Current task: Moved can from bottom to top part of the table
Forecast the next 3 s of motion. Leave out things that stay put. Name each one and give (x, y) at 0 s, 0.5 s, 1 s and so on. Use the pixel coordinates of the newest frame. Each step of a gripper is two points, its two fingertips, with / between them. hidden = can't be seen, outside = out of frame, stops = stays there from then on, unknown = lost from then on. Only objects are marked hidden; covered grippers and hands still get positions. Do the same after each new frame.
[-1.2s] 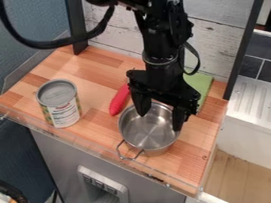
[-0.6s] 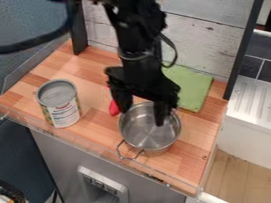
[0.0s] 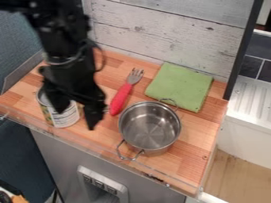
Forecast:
tin can with green and white label: (60, 103) (59, 102) (58, 97) (77, 83) (94, 70) (100, 62) (100, 60)
black robot gripper: (60, 113)/(91, 130) (29, 118)/(59, 130) (28, 108)/(58, 117) (51, 94)/(78, 102) (70, 82)/(95, 89) (77, 73)/(102, 80) (74, 61)/(100, 67)

